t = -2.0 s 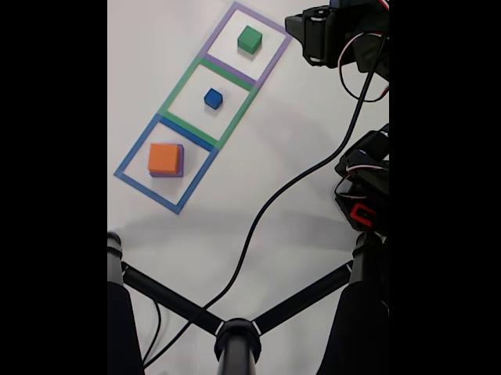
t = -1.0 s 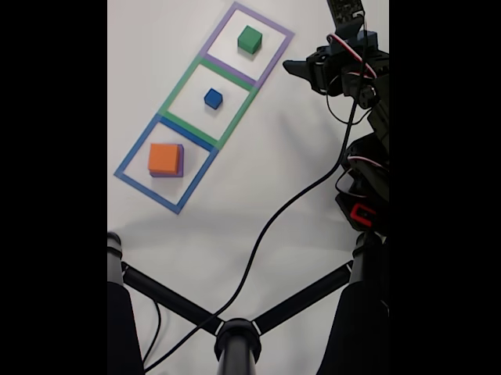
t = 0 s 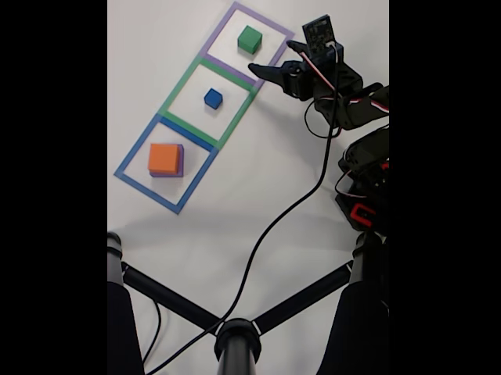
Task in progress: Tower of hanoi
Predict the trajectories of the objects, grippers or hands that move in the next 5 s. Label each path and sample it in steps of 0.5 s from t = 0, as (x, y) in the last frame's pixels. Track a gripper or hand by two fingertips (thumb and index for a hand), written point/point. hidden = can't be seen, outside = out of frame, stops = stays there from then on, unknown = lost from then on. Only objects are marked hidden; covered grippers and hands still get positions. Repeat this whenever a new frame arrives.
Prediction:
green cube: (250, 40) (250, 40) (250, 40) (250, 40) (250, 40) (250, 37) (254, 27) (273, 26) (290, 57) (291, 92) (224, 121)
black robot gripper: (249, 66)/(287, 43) (241, 59)/(279, 36) (231, 57)/(267, 33) (225, 56)/(260, 32) (232, 46)/(258, 30) (240, 41)/(258, 30) (243, 34)/(262, 20) (261, 35)/(280, 20) (277, 69)/(300, 44) (278, 105)/(296, 75) (214, 134)/(226, 106)

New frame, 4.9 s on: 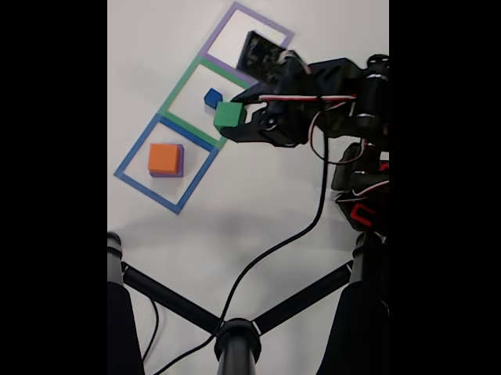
green cube: (230, 117) (197, 137) (175, 150) (170, 151) (164, 153) stops
black robot gripper: (221, 130)/(233, 102) (189, 150)/(198, 123) (168, 163)/(175, 136) (163, 165)/(169, 138) (157, 167)/(164, 140) (166, 158)/(171, 134) (175, 148)/(179, 129) (203, 128)/(214, 105) (232, 107)/(249, 81) (251, 92)/(273, 63) (236, 101)/(258, 71)

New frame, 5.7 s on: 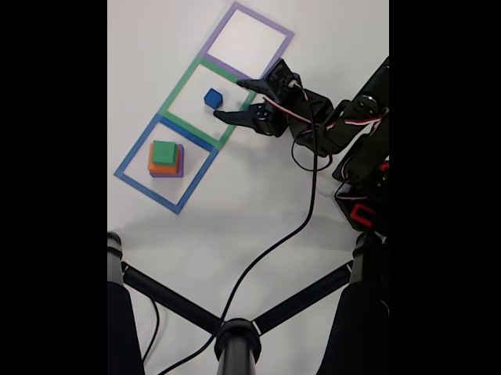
small blue cube: (214, 98) (214, 98) (214, 98) (214, 98) (216, 96) (233, 94) (254, 93) (250, 100) (209, 120) (175, 137) (166, 143)
black robot gripper: (214, 113)/(237, 82) (206, 116)/(228, 85) (201, 115)/(221, 88) (200, 110)/(216, 89) (206, 103)/(219, 88) (224, 104)/(236, 84) (244, 106)/(256, 80) (240, 115)/(252, 86) (201, 132)/(210, 109) (168, 149)/(174, 126) (160, 155)/(165, 133)

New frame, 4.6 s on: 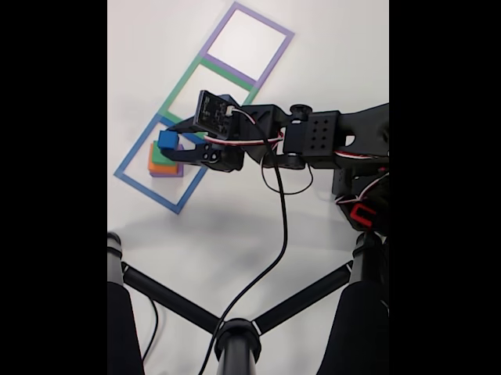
small blue cube: (168, 141) (166, 144) (163, 147) stops
black robot gripper: (162, 152)/(168, 130) (159, 155)/(165, 133) (156, 158)/(162, 137) (155, 162)/(160, 138) (150, 168)/(156, 137) (148, 145)/(152, 127) (181, 114)/(183, 102) (201, 95)/(204, 84) (219, 83)/(223, 73) (247, 90)/(252, 85) (275, 99)/(277, 99)

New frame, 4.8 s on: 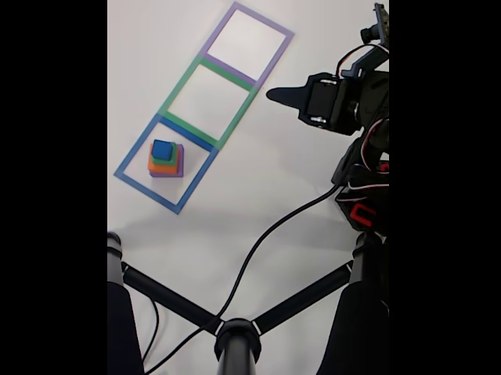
black robot gripper: (266, 95)/(269, 95) (276, 106)/(279, 108) (278, 116)/(283, 121) (279, 120)/(283, 126) (277, 116)/(281, 123) stops

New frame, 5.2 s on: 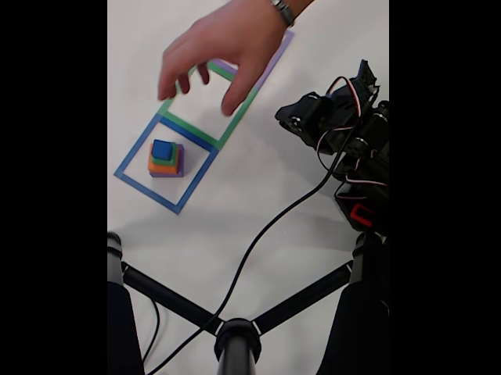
green cube: (164, 154) (167, 154) (161, 151) (160, 152) (159, 152) (179, 105) (214, 27) (243, 23) (247, 23) stops
small blue cube: (163, 150) (165, 150) (159, 146) (157, 147) (156, 147) (176, 97) (211, 15) (242, 11) (247, 11) stops
orange block: (164, 159) (166, 159) (162, 156) (162, 156) (162, 156) (182, 111) (214, 36) (242, 32) (247, 33) stops
large purple block: (167, 161) (167, 161) (165, 160) (165, 160) (165, 160) (184, 117) (214, 45) (243, 40) stops
human hand: (227, 112)/(162, 97) (187, 160)/(149, 160) (179, 152)/(144, 159) (173, 148)/(139, 152) (181, 151)/(137, 152) (206, 113)/(160, 107) (235, 45)/(199, 30) (265, 43)/(227, 18) outside outside outside

